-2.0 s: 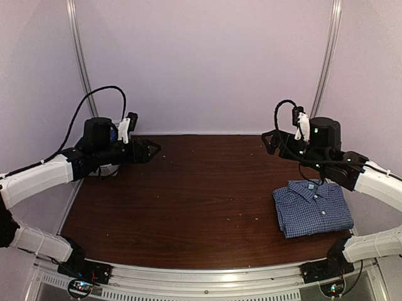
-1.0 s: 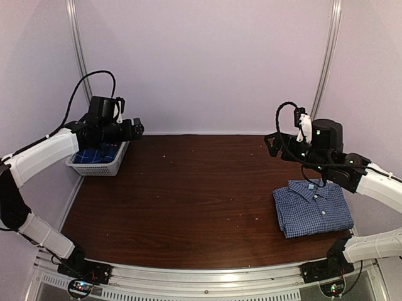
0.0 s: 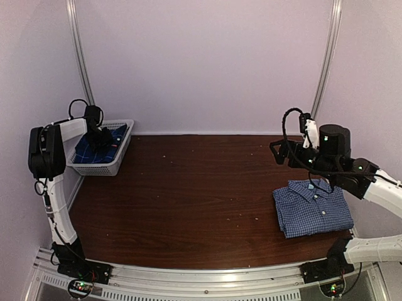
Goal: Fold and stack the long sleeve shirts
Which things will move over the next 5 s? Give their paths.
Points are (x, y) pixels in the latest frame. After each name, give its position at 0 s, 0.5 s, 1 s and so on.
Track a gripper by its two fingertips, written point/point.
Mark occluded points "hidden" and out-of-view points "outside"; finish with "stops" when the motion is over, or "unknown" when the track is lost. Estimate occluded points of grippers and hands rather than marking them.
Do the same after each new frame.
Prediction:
dark blue plaid shirt: (100, 147) (100, 147) (100, 144) (100, 141) (120, 136) (176, 128) (209, 146) (199, 193) stops
robot's left gripper: (102, 148)/(112, 142) (107, 145)/(109, 144) (107, 148)/(113, 145) (110, 145)/(110, 145) (109, 108)/(109, 108) (173, 60)/(173, 60) (186, 107)/(191, 105) (170, 150)/(180, 147) (150, 208)/(161, 207) (148, 210)/(161, 208) (158, 204)/(159, 204)
robot's right gripper: (271, 145)/(292, 148) (268, 147)/(290, 149) (268, 147)/(289, 150) (268, 147)/(289, 150) (265, 149)/(286, 151) (263, 148)/(284, 151) (263, 147)/(284, 150) (245, 177)/(264, 174) (223, 199)/(242, 191) (199, 203)/(217, 193) (202, 203)/(220, 194)

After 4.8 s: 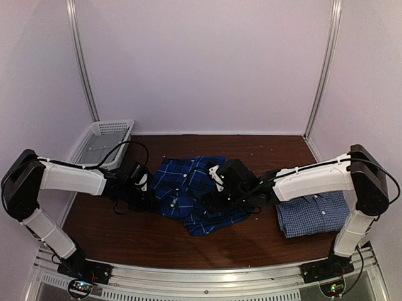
dark blue plaid shirt: (199, 193) (199, 193) (199, 193) (200, 191) (201, 190) (204, 196) (207, 201) (209, 204) stops
robot's left gripper: (155, 207)/(159, 207) (157, 199)/(162, 198) (149, 205)/(163, 204) (163, 199)/(163, 199) (181, 130)/(181, 130) (194, 116)/(195, 115) (185, 126)/(197, 120) (172, 158)/(184, 153) (174, 197)/(187, 193) (178, 204)/(189, 201) (178, 208)/(190, 206)
robot's right gripper: (201, 203)/(220, 193) (207, 209)/(224, 200) (211, 214)/(227, 206) (214, 214)/(223, 210) (220, 218)/(220, 218) (216, 242)/(218, 241) (215, 215)/(229, 209) (230, 192)/(245, 191) (233, 196)/(245, 197) (232, 202)/(242, 203) (230, 208)/(240, 209)

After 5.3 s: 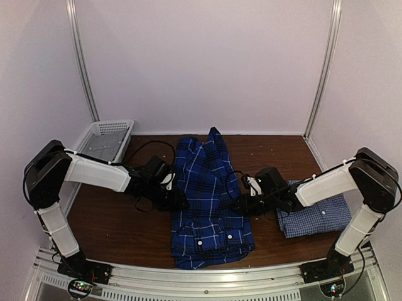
dark blue plaid shirt: (209, 204) (208, 204) (206, 202) (202, 188) (202, 182) (201, 178) (201, 187) stops
robot's left gripper: (176, 208)/(189, 207) (185, 210)/(187, 210) (169, 187)/(169, 187) (117, 124)/(117, 124) (98, 94)/(98, 94) (105, 104)/(105, 104) (132, 131)/(133, 130) (127, 135)/(142, 132) (121, 137)/(136, 134) (152, 178)/(168, 177) (168, 208)/(183, 207)
robot's right gripper: (230, 208)/(238, 209) (232, 209)/(233, 210) (238, 190)/(238, 190) (283, 132)/(283, 132) (314, 113)/(314, 113) (320, 114)/(320, 114) (300, 128)/(306, 131) (256, 151)/(267, 152) (228, 190)/(241, 188) (217, 220)/(231, 218) (220, 224)/(225, 223)

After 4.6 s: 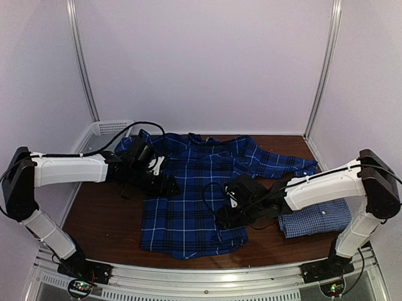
dark blue plaid shirt: (201, 187) (201, 187) (202, 191) (204, 198) (203, 201) stops
robot's left gripper: (165, 193)/(180, 192) (165, 216)/(180, 215) (161, 220)/(175, 220) (155, 226)/(169, 226) (152, 220)/(168, 220) (166, 211)/(181, 210) (169, 214)/(184, 213) (167, 216)/(182, 216) (166, 218)/(180, 218) (164, 220)/(179, 219) (173, 168)/(188, 167)
robot's right gripper: (216, 223)/(229, 221) (224, 222)/(224, 222) (257, 228)/(257, 228) (263, 238)/(266, 237) (246, 192)/(258, 191) (222, 158)/(228, 158) (207, 152)/(211, 152) (217, 142)/(220, 144) (225, 142)/(228, 145) (233, 141)/(236, 143) (230, 127)/(234, 131)

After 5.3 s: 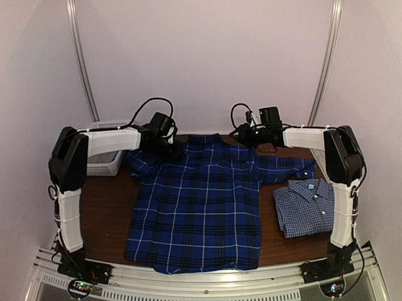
robot's left gripper: (173, 158)/(185, 157) (177, 151)/(184, 150) (168, 148)/(174, 147) (163, 147)/(169, 144) (161, 144)/(170, 140) (173, 130)/(183, 125) (193, 176)/(204, 174) (189, 177)/(200, 176) stops
robot's right gripper: (230, 136)/(235, 139) (214, 172)/(220, 174) (215, 205)/(222, 205) (223, 216)/(230, 216) (228, 206)/(240, 207) (260, 165)/(274, 170) (297, 161)/(309, 170) (308, 168)/(318, 174) (307, 170)/(317, 175) (307, 169)/(307, 169) (304, 148)/(304, 148)

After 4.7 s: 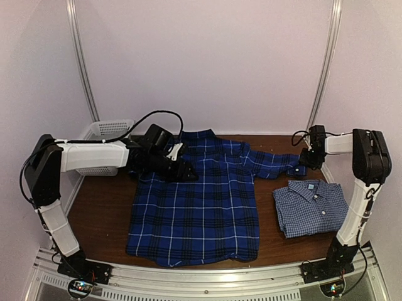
dark blue plaid shirt: (200, 195) (196, 197) (193, 198) (192, 199) (192, 199) (192, 198) (193, 198) (193, 198) (191, 196) stops
robot's left gripper: (186, 180)/(198, 178) (189, 180)/(200, 179) (192, 179)/(203, 177) (191, 185)/(202, 183) (208, 187)/(221, 189) (209, 188)/(223, 194) (210, 189)/(217, 193) (213, 174)/(213, 175) (170, 115)/(170, 115) (154, 124)/(154, 124) (151, 124)/(151, 124)
robot's right gripper: (306, 163)/(306, 163) (286, 139)/(286, 139) (224, 153)/(224, 153) (211, 164)/(218, 166) (233, 170)/(243, 172) (250, 172)/(262, 174) (252, 179)/(264, 181) (253, 186)/(266, 187) (253, 191)/(265, 192) (244, 209)/(256, 208) (250, 228)/(263, 228)

